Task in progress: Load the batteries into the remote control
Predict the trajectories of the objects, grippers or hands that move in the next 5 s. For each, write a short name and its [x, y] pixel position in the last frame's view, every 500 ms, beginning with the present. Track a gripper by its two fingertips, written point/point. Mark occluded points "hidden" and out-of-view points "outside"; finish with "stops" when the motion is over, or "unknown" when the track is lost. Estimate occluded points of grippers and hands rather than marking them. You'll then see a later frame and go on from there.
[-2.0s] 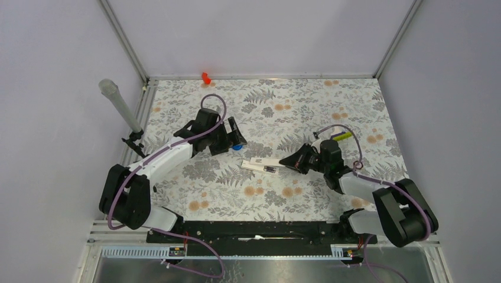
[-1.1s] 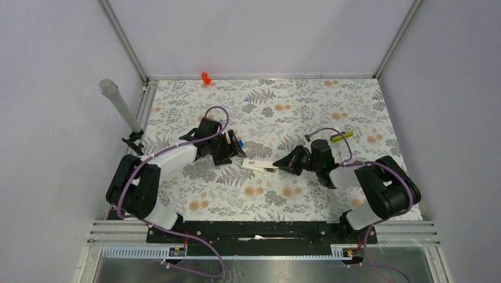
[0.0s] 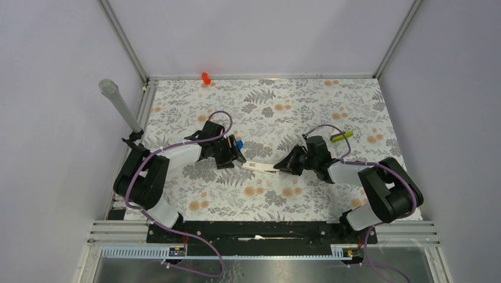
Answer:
robot's left gripper: [235, 166]/[245, 160] [239, 168]/[248, 164] [244, 166]/[250, 164] stops
robot's right gripper: [275, 167]/[275, 167] [276, 167]/[276, 167] [275, 166]/[275, 166] [277, 167]/[277, 167] [278, 168]/[279, 168] [288, 174]/[295, 176] [283, 168]/[294, 172] [282, 171]/[285, 172] [281, 172]/[282, 172] [278, 171]/[280, 172] [276, 171]/[280, 172]

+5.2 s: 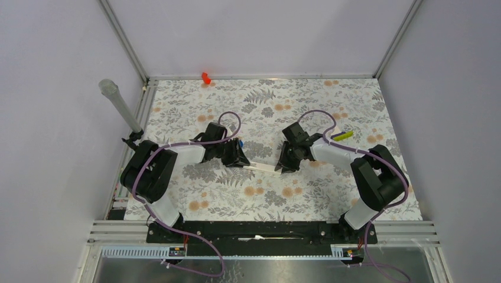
robot's left gripper: [246, 166]/[250, 165] [246, 166]/[249, 165] [245, 166]/[249, 164] [245, 166]/[249, 164] [247, 167]/[250, 165] [248, 167]/[251, 166] [249, 167]/[251, 166] [249, 167]/[251, 166] [249, 168]/[251, 167] [247, 166]/[250, 164] [228, 137]/[247, 131]
robot's right gripper: [276, 170]/[280, 172] [274, 170]/[280, 173] [273, 171]/[281, 174] [274, 169]/[281, 172] [276, 161]/[288, 163] [280, 162]/[289, 164] [282, 166]/[286, 167] [283, 167]/[286, 169] [284, 168]/[286, 170] [279, 161]/[289, 167] [294, 133]/[313, 140]

